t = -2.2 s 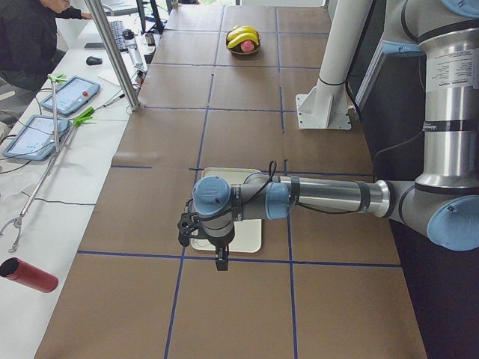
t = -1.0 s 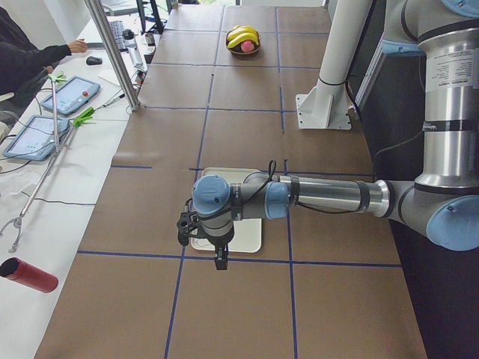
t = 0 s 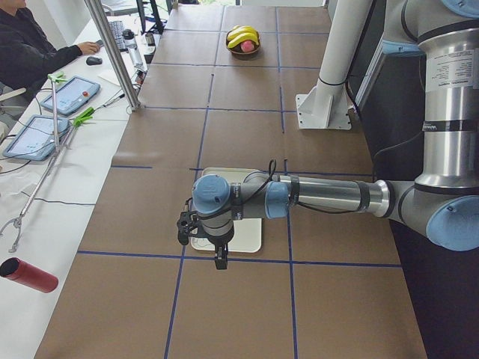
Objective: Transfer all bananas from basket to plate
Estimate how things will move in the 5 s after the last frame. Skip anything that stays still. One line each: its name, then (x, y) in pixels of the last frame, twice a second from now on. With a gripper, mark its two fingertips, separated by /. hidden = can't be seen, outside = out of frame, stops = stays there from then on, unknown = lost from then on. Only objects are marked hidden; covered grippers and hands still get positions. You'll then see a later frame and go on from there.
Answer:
yellow banana: (244, 38) (244, 38) (244, 38) (244, 38) (244, 38) (244, 38) (244, 38) (243, 38) (238, 38) (233, 39) (235, 50)
robot's left gripper: (224, 263)/(225, 236) (224, 261)/(225, 233) (225, 260)/(226, 233) (226, 259)/(226, 231) (225, 259)/(226, 231) (224, 259)/(225, 231) (224, 259)/(225, 232) (224, 260)/(225, 232) (223, 259)/(224, 231) (205, 226)/(209, 201) (204, 174)/(206, 153)
robot's right gripper: outside (241, 1)/outside (240, 12)/(238, 8) (244, 27)/(242, 22) (248, 35)/(246, 30) (251, 38)/(249, 33) (251, 39)/(250, 35) (251, 38)/(250, 36) (248, 24)/(247, 23) (242, 32)/(241, 31) (241, 56)/(241, 55)

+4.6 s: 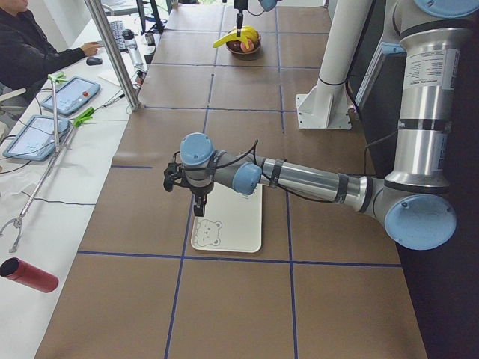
yellow banana: (231, 39) (237, 54) (243, 68) (243, 73) (242, 75) (241, 76) (240, 78) (240, 79) (234, 124) (229, 171) (224, 210)
robot's left gripper: (202, 212)/(206, 189) (206, 159)/(208, 139) (215, 117)/(212, 98) (223, 89)/(217, 70) (238, 81)/(231, 63) (241, 80)/(236, 65) (239, 77)/(237, 71) (232, 83)/(230, 77) (216, 124)/(214, 118) (213, 185)/(213, 178) (218, 218)/(217, 211)
robot's right gripper: (240, 39)/(239, 38) (243, 59)/(243, 59) (251, 70)/(250, 70) (255, 73)/(254, 73) (255, 72)/(254, 72) (256, 72)/(255, 73) (256, 72)/(255, 73) (258, 66)/(256, 69) (261, 60)/(258, 62) (257, 61)/(256, 62) (255, 63)/(255, 63)

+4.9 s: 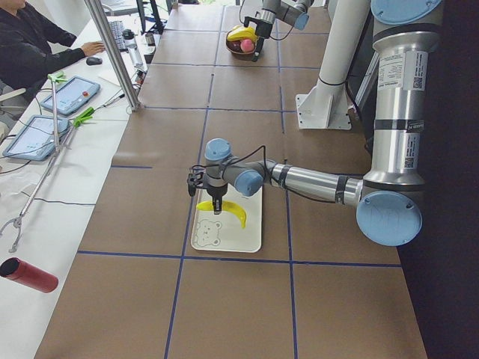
yellow banana: (225, 209) (223, 215) (222, 220) (222, 223) stops
robot's left gripper: (217, 215)/(217, 208) (216, 225)/(216, 219) (215, 224)/(215, 217) (215, 225)/(214, 216) (213, 215)/(213, 196) (216, 176)/(214, 157) (220, 149)/(216, 130) (226, 138)/(222, 120) stops
robot's right gripper: (256, 62)/(255, 63) (255, 63)/(254, 63) (255, 62)/(254, 63) (255, 62)/(254, 62) (251, 56)/(251, 56) (244, 47)/(245, 44) (244, 37)/(244, 31) (250, 27)/(249, 20) (252, 29)/(251, 23) stops

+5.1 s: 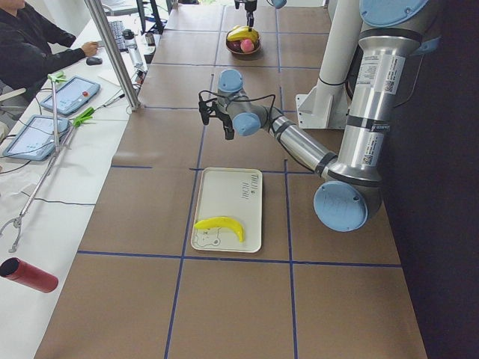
yellow banana: (242, 31) (242, 31) (242, 30) (241, 28) (240, 26) (236, 16) (232, 23) (228, 42) (233, 54) (241, 64) (242, 64)
robot's left gripper: (228, 138)/(223, 120) (228, 138)/(223, 120) (228, 139)/(224, 120) (228, 138)/(223, 120) (228, 138)/(223, 120) (228, 139)/(223, 121) (226, 130)/(222, 111) (230, 98)/(225, 79) (233, 80)/(228, 62) (235, 73)/(230, 55) (236, 72)/(232, 55)
robot's right gripper: (251, 32)/(250, 27) (251, 33)/(250, 27) (251, 33)/(250, 28) (251, 32)/(250, 30) (249, 27)/(248, 25) (246, 11)/(245, 9) (235, 16)/(234, 16) (234, 38)/(234, 39) (247, 55)/(246, 56) (253, 59)/(253, 60) (258, 60)/(257, 61)

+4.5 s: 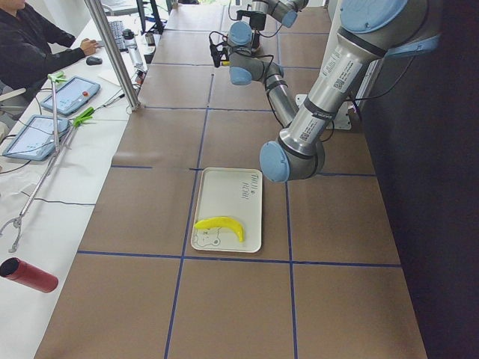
yellow banana: (241, 64) (242, 64) (244, 64) (245, 64) (237, 79) (230, 101) (230, 143) (230, 186) (228, 198) (225, 199) (225, 203)
robot's left gripper: (235, 73)/(230, 55) (236, 72)/(231, 55) (241, 71)/(237, 56) (240, 67)/(239, 60) (234, 71)/(232, 65) (218, 104)/(216, 99) (213, 157)/(212, 151) (221, 198)/(220, 192) (220, 208)/(219, 203) (216, 203)/(215, 196) (209, 202)/(209, 185)
robot's right gripper: (253, 59)/(252, 60) (258, 60)/(257, 61) (259, 60)/(258, 61) (259, 60)/(258, 61) (262, 54)/(258, 57) (262, 51)/(258, 54) (256, 51)/(254, 53) (255, 51)/(253, 53) (254, 51)/(252, 53) (253, 50)/(251, 52) (247, 46)/(247, 47)

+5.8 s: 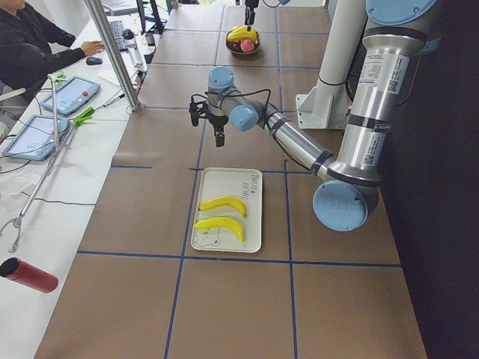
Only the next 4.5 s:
yellow banana: (242, 34) (242, 34) (242, 34) (242, 34) (242, 34) (242, 34) (240, 32) (237, 28) (244, 44) (251, 60)
robot's left gripper: (219, 147)/(216, 129) (225, 135)/(221, 118) (225, 134)/(222, 117) (225, 135)/(221, 118) (225, 135)/(221, 118) (225, 135)/(222, 118) (225, 135)/(222, 117) (225, 133)/(222, 116) (227, 116)/(224, 98) (231, 91)/(226, 72)
robot's right gripper: (249, 33)/(247, 27) (251, 32)/(248, 25) (250, 34)/(247, 26) (250, 38)/(247, 29) (250, 39)/(248, 32) (249, 38)/(248, 34) (249, 31)/(248, 28) (244, 29)/(243, 27) (242, 45)/(241, 45) (257, 64)/(256, 65)

